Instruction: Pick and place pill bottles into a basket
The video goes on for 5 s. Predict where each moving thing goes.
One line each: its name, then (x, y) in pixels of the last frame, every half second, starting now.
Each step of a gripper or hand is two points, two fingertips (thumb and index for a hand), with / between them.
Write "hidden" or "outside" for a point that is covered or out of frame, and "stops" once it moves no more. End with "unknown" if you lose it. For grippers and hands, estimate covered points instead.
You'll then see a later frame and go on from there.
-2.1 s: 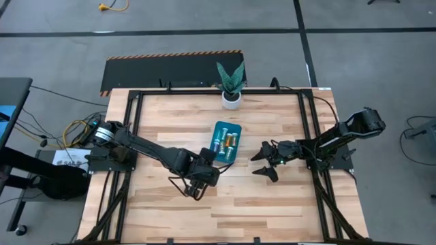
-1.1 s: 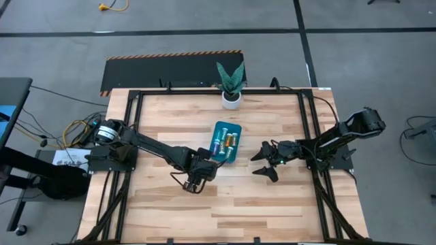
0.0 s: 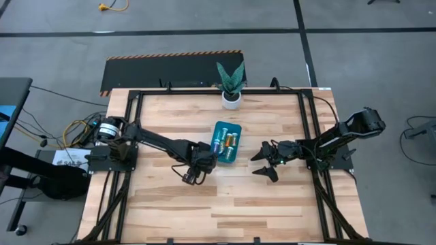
robot's left gripper: (204, 164)/(201, 171) (204, 167)/(200, 174) (204, 167)/(201, 174) (203, 171)/(201, 173) (205, 166)/(203, 170) (225, 148)/(223, 152) (234, 119)/(236, 123) (232, 133)/(234, 136) (231, 136)/(234, 143) (231, 114)/(234, 123) (199, 113)/(200, 124)
robot's right gripper: (252, 173)/(250, 161) (251, 171)/(250, 158) (251, 171)/(250, 158) (251, 170)/(250, 158) (251, 171)/(250, 159) (251, 171)/(250, 159) (252, 172)/(250, 160) (253, 175)/(251, 163) (253, 176)/(251, 163) (252, 174)/(247, 159) (261, 167)/(251, 155)

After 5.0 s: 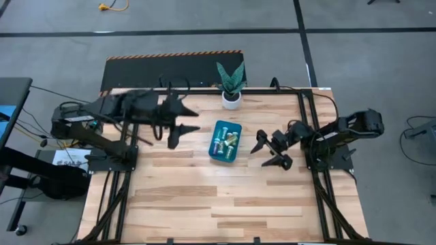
robot's left gripper: (199, 113)/(200, 124) (186, 141)/(184, 151) (176, 152)/(173, 162) stops
robot's right gripper: (261, 167)/(251, 155) (267, 161)/(255, 151) (264, 160)/(253, 149) (290, 166)/(273, 156) (280, 155)/(272, 140) (267, 157)/(265, 142) stops

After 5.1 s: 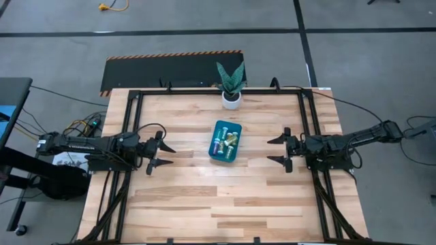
hand on the right: outside outside outside outside outside outside outside outside outside (82, 184)/(89, 181) (79, 194)/(85, 191)

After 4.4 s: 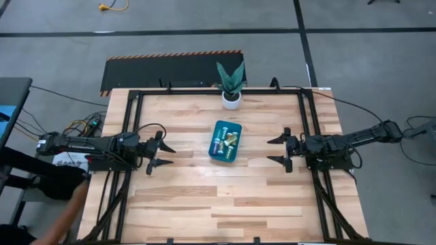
hand on the left: outside outside (39, 232)/(47, 224) (54, 223)/(56, 215) (43, 235)/(44, 226) (20, 243)/(16, 238) outside outside outside outside outside
hand on the right: (83, 182)/(89, 179) (79, 192)/(86, 189) (72, 203)/(80, 198) (55, 218)/(64, 210) (45, 238)/(52, 239) outside outside outside outside outside outside

